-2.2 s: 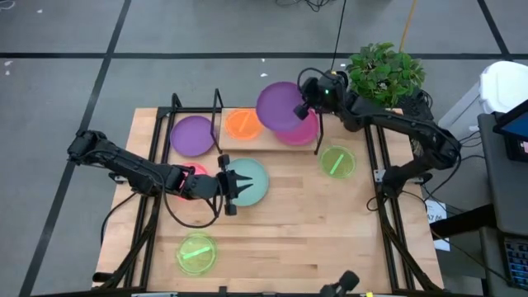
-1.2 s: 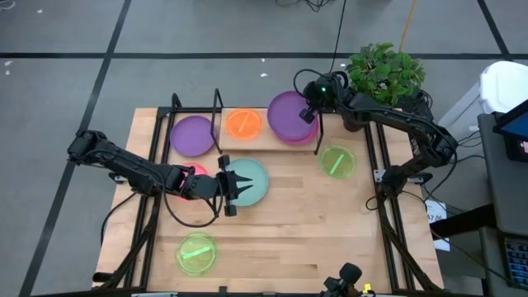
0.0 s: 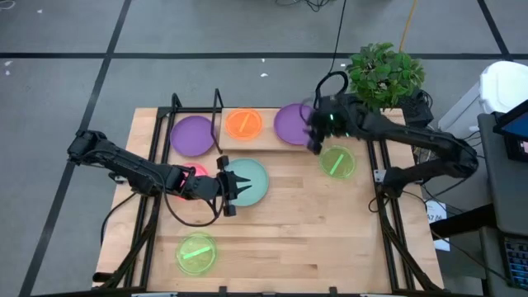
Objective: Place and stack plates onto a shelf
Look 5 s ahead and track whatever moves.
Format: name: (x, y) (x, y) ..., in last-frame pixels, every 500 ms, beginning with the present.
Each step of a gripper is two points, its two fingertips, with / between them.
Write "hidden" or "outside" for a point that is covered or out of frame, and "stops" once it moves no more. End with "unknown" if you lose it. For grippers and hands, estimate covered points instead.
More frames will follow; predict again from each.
robot's left gripper: (251, 180)/(251, 185) (251, 180)/(252, 185) (254, 179)/(255, 184) (254, 179)/(254, 184) (253, 179)/(254, 185) (253, 180)/(254, 185) (249, 181)/(250, 186) (240, 187)/(241, 192) (216, 194)/(218, 198) (205, 196)/(207, 200) (194, 195)/(201, 204)
robot's right gripper: (303, 130)/(305, 125) (326, 139)/(327, 137) (330, 134)/(330, 134) (325, 131)/(325, 131) (319, 131)/(319, 131) (317, 132)/(317, 132) (327, 142)/(327, 142) (331, 160)/(331, 160) (326, 172)/(326, 172) (323, 185)/(323, 185) (315, 197)/(315, 197)

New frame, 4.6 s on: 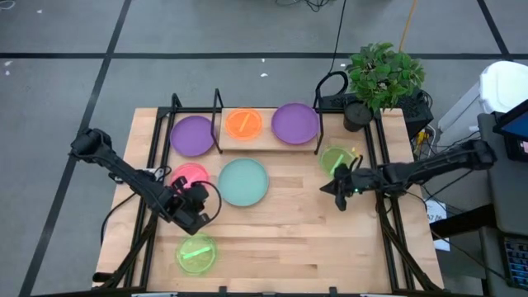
translucent pink plate: (190, 181) (190, 181) (190, 181) (190, 181) (190, 181) (191, 181) (190, 181) (190, 181) (186, 180) (195, 181) (209, 180)
robot's left gripper: (203, 197)/(205, 201) (193, 192)/(201, 202) (191, 191)/(198, 202) (181, 192)/(189, 202) (184, 192)/(188, 201) (183, 192)/(186, 202) (183, 192)/(184, 200) (184, 197)/(184, 200) (186, 199)/(186, 199) (190, 199)/(190, 199) (203, 198)/(203, 198)
robot's right gripper: (320, 189)/(320, 189) (314, 197)/(314, 197) stops

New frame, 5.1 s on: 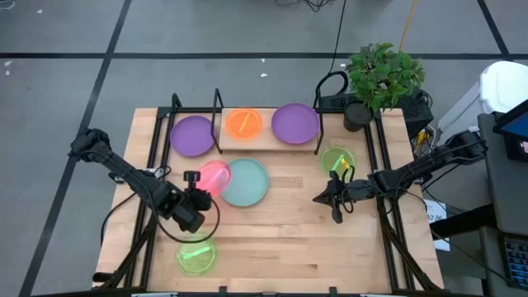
translucent pink plate: (212, 179) (231, 158) (250, 137) (251, 117) (250, 109) (248, 111) (248, 118) (247, 122) stops
robot's left gripper: (206, 196)/(206, 196) (227, 181)/(227, 181) (243, 154)/(243, 155) (244, 133)/(244, 133) (247, 126)/(247, 126) (244, 128)/(244, 128) (242, 135)/(242, 135) (242, 136)/(242, 136) (240, 132)/(240, 136) (245, 148)/(245, 152) (248, 185)/(248, 190)

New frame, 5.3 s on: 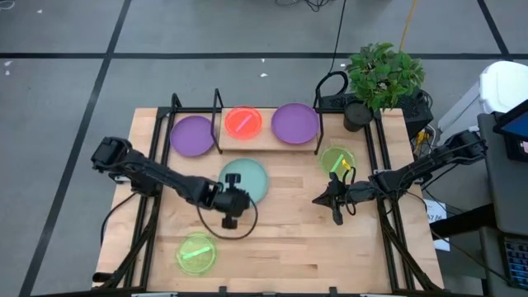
teal plate: (243, 181) (243, 181) (243, 181) (246, 183) (255, 187) (261, 191) (262, 191) (263, 192) (266, 181) (272, 156) (278, 132)
robot's left gripper: (246, 199)/(245, 203) (239, 201)/(238, 211) (238, 200)/(237, 207) (238, 205)/(238, 206) (246, 210)/(246, 210) (248, 212)/(248, 212) (248, 212)/(248, 212) (252, 211)/(251, 212) (260, 202)/(259, 213) (258, 194)/(263, 205) (256, 202)/(262, 213)
robot's right gripper: (312, 201)/(312, 201) (312, 201)/(312, 201) (312, 201)/(312, 201) (311, 204)/(311, 204) (303, 211)/(303, 211) (287, 213)/(286, 210) (282, 205)/(280, 201) (282, 206)/(282, 206) (282, 205)/(282, 205) (292, 194)/(292, 194) (287, 158)/(287, 158)

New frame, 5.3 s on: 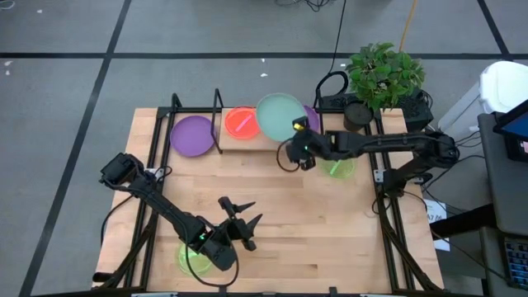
teal plate: (281, 117) (288, 112) (292, 113) (295, 114) (295, 116) (295, 120) stops
robot's right gripper: (290, 141)/(290, 141) (294, 133)/(294, 133) (296, 133)/(297, 133) (299, 135)/(299, 134) (300, 139)/(300, 138) (300, 139)/(300, 138) (299, 141)/(299, 137) (298, 142)/(298, 135) (315, 165)/(316, 158) (327, 179)/(327, 173) (327, 179)/(328, 173)

